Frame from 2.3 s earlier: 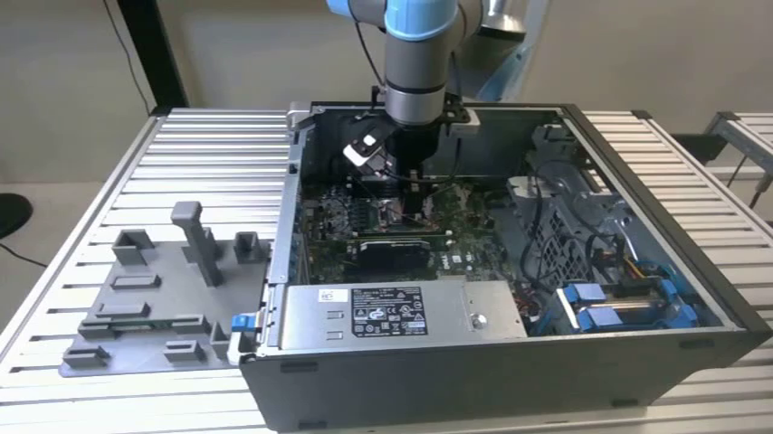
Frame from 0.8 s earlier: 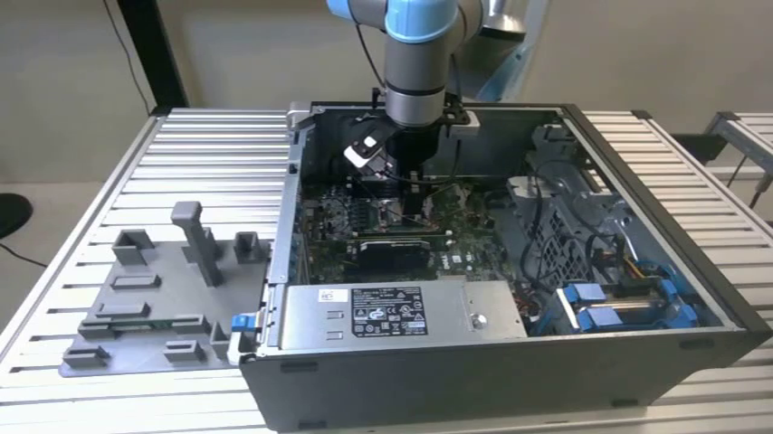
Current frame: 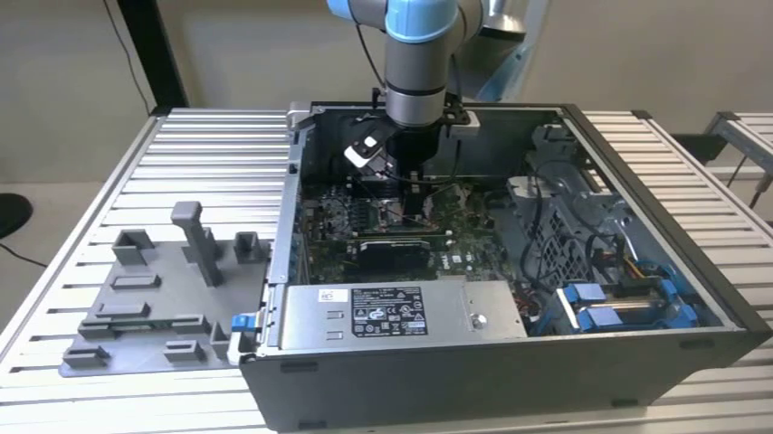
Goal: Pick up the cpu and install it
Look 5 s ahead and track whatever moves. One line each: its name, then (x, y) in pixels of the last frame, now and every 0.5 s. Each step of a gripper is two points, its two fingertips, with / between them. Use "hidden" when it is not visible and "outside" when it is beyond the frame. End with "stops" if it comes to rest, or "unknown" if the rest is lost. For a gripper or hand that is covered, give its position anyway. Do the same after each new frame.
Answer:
gripper: (404, 215)/(404, 215) (404, 215)/(404, 215) (404, 215)/(404, 215) (404, 215)/(404, 215) (404, 216)/(404, 216) (404, 216)/(404, 216) (404, 216)/(404, 216) (403, 216)/(403, 216) (403, 216)/(403, 216) (407, 228)/(401, 193) (408, 224)/(401, 189)

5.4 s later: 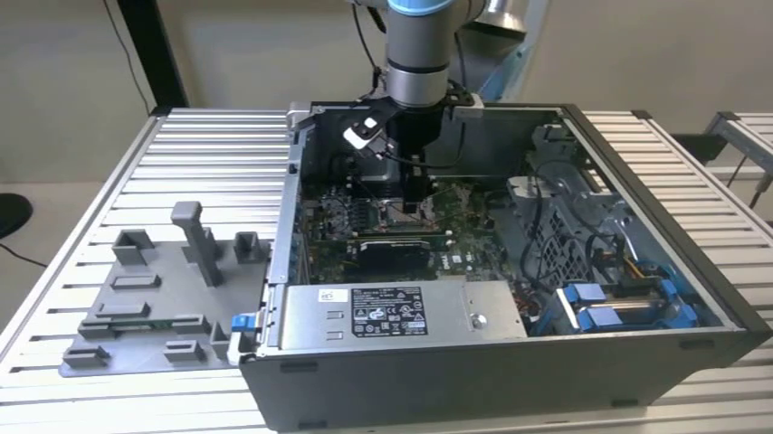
gripper: (409, 215)/(403, 181) (411, 204)/(404, 169) (412, 194)/(405, 160) (408, 183)/(408, 183) (408, 183)/(408, 183) (408, 183)/(408, 183) (408, 183)/(408, 183) (408, 183)/(408, 183) (408, 183)/(408, 183) (418, 183)/(418, 183) (431, 183)/(431, 183)

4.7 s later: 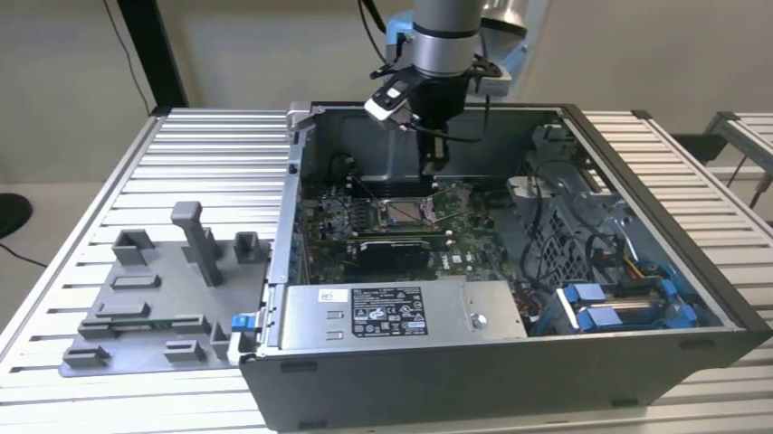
gripper: (423, 183)/(423, 183) (437, 183)/(437, 183) (451, 183)/(451, 183) (465, 183)/(465, 183) (477, 184)/(477, 184) (481, 188)/(481, 188) (480, 188)/(480, 188) (479, 187)/(479, 187) (478, 191)/(478, 191) (476, 195)/(476, 195) (476, 198)/(476, 198)

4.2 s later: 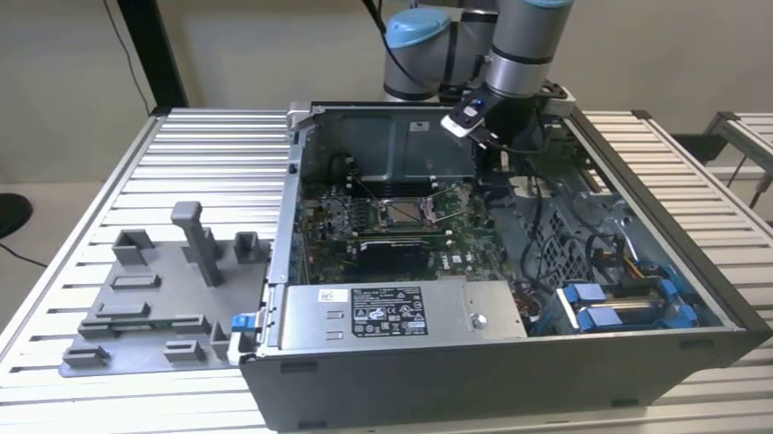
gripper: (477, 193)/(477, 193) (476, 196)/(476, 196) (475, 199)/(475, 199) (474, 201)/(474, 201) (472, 202)/(472, 202) (470, 202)/(470, 202) (469, 202)/(469, 202) (464, 200)/(464, 200) (461, 198)/(461, 198) (460, 197)/(460, 197) (455, 197)/(455, 197)

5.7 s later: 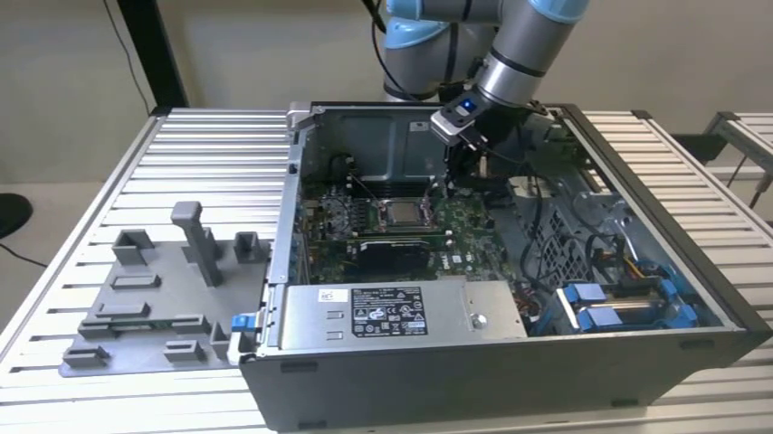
metal CPU socket load plate: (426, 206) (424, 205) (415, 208) (406, 212) stops
gripper: (444, 197)/(444, 197) (435, 197)/(435, 197) (427, 197)/(427, 197) (422, 197)/(422, 197) (413, 197)/(413, 197) (403, 198)/(403, 198) (393, 198)/(393, 198) (388, 200)/(388, 200) (388, 203)/(388, 203) (386, 207)/(386, 207) (383, 209)/(383, 209)

